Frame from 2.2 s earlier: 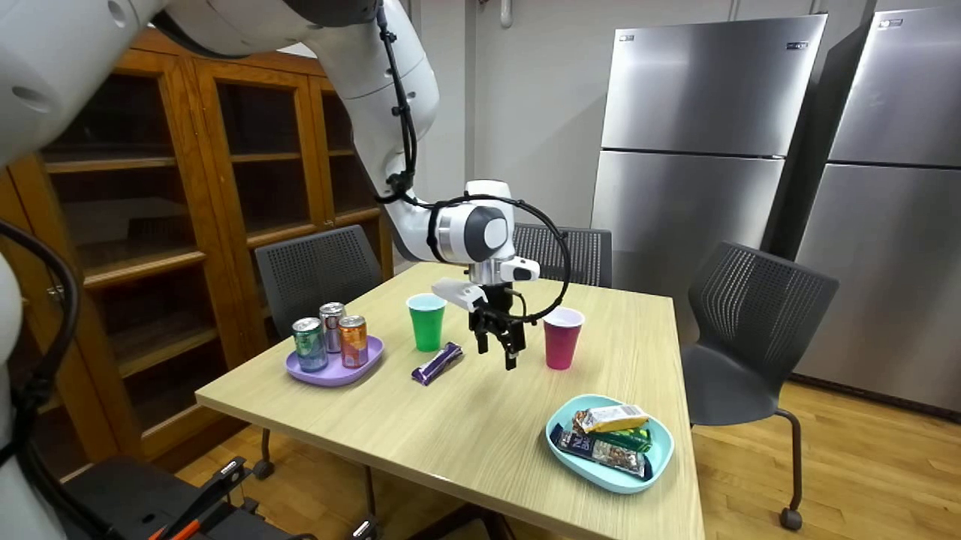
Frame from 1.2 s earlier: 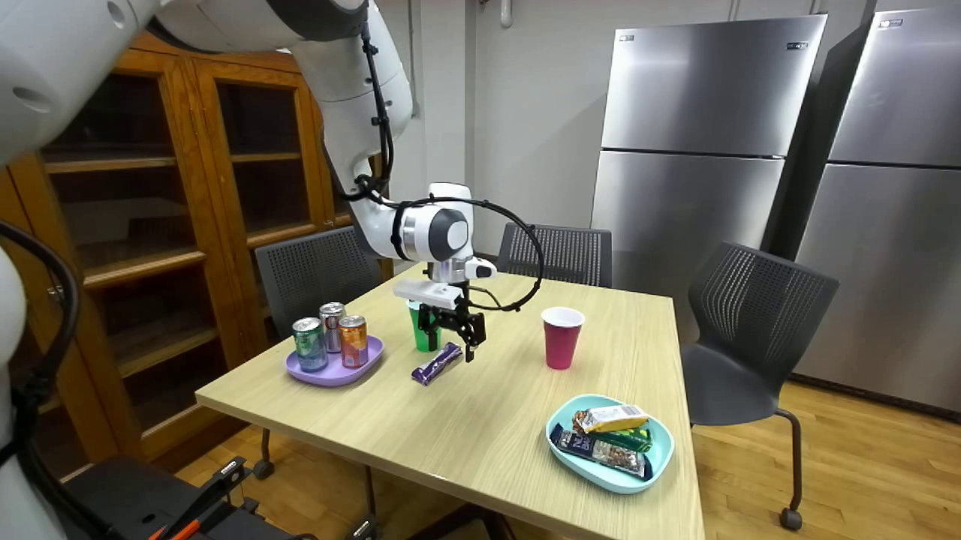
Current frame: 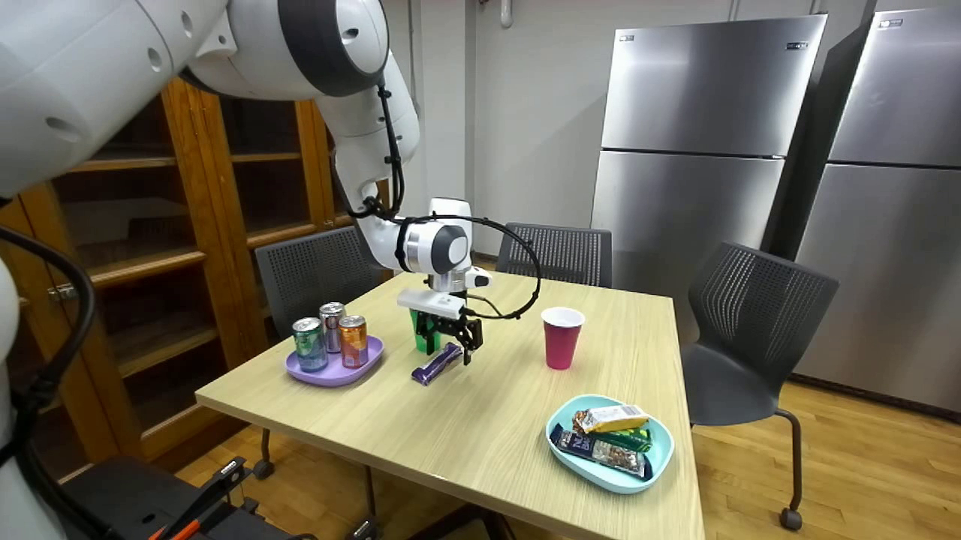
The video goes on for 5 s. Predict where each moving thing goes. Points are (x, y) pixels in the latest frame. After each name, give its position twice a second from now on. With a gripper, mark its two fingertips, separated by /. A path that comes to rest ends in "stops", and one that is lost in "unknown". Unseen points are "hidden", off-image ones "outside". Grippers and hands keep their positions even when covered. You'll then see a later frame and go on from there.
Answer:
purple snack bar: (437, 363) (438, 364) (440, 364) (458, 358) (479, 350) (503, 354) (530, 365) (561, 383) (585, 398) (594, 406) (604, 413)
gripper: (467, 363)/(432, 355) (463, 365)/(437, 359) (454, 365)/(447, 363) (468, 357)/(462, 356) (494, 348)/(488, 346) (519, 353)/(513, 351) (545, 368)/(539, 365) (580, 389)/(574, 385) (607, 411)/(603, 406) (617, 423)/(614, 418) (621, 431)/(618, 425)

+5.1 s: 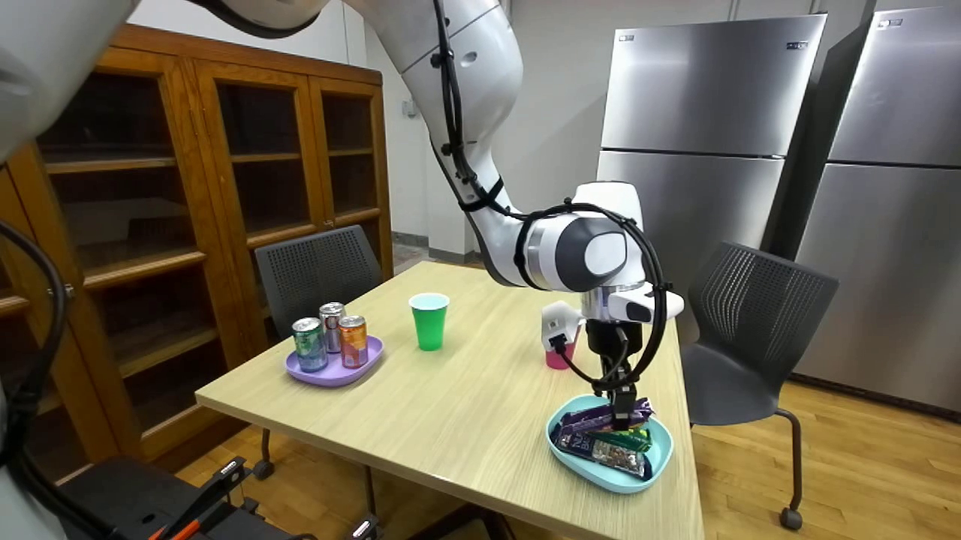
purple snack bar: (607, 415) (616, 418) (617, 424) (631, 462) stops
gripper: (622, 432)/(619, 426) (632, 435)/(629, 429) (631, 437)/(628, 429) (635, 442)/(623, 420) (636, 441)/(620, 411) (623, 424)/(602, 397) (605, 399)/(575, 381) (574, 381)/(542, 371) (550, 370)/(516, 364) (535, 363)/(501, 359) (532, 364)/(497, 360)

